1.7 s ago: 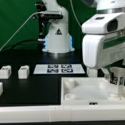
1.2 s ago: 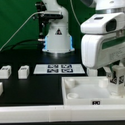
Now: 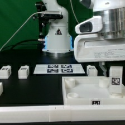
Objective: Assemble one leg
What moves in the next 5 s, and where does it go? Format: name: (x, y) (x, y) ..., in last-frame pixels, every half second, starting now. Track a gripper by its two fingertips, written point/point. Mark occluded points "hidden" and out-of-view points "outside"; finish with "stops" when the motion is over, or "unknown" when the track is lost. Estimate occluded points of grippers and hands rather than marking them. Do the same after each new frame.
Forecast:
white tagged table leg: (116, 81) (117, 81) (117, 81) (117, 81) (117, 81) (117, 81) (117, 81) (116, 81) (117, 81) (118, 81) (119, 81)
gripper: (111, 77)/(122, 77) (114, 75)/(123, 78) (112, 75)/outside (107, 77)/outside (107, 79)/outside (108, 81)/outside (113, 79)/(121, 75) (111, 78)/(122, 76) (111, 77)/(123, 78) (114, 76)/(123, 79) (109, 76)/outside

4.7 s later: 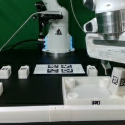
gripper: (112, 76)/outside (108, 77)/outside (107, 79)/outside (110, 80)/outside (113, 79)/(122, 77) (113, 79)/(122, 77) (111, 78)/(123, 78) (110, 78)/(121, 79) (116, 77)/(124, 80) (113, 76)/outside (108, 78)/outside

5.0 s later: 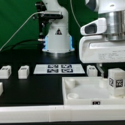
gripper: (108, 78)/outside (107, 80)/outside (103, 81)/outside (109, 80)/(119, 78) (109, 79)/(121, 78) (111, 78)/(121, 79) (115, 77)/(121, 80) (111, 76)/outside (106, 78)/outside (105, 80)/outside (108, 80)/(123, 78)

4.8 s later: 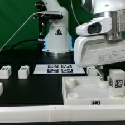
gripper: (105, 81)/outside (110, 80)/(121, 78) (109, 79)/(121, 79) (110, 78)/(119, 80) (115, 78)/(118, 81) (112, 77)/(122, 82) (106, 78)/outside (103, 82)/outside (107, 82)/(121, 80) (109, 81)/(120, 80) (109, 81)/(120, 81)

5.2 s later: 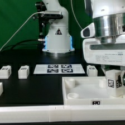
white square tabletop: (95, 91) (95, 90) (95, 89) (95, 89) (95, 89) (95, 89) (95, 89) (95, 89) (95, 89) (95, 89) (93, 88)
gripper: (112, 81)/(121, 82) (116, 80)/(119, 82) (118, 80)/(118, 83) (113, 79)/(123, 84) (106, 81)/outside (104, 82)/outside (106, 82)/(124, 81) (109, 82)/(121, 81) (109, 82)/(120, 82) (112, 80)/(118, 82) (113, 80)/(113, 83)

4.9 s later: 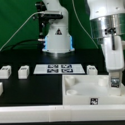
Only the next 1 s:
white tagged table leg: (115, 83) (106, 83) (106, 83)
white square tabletop: (94, 89) (86, 87) (86, 88)
gripper: (114, 80)/(115, 83) (109, 80)/(105, 83) (110, 79)/(104, 84)

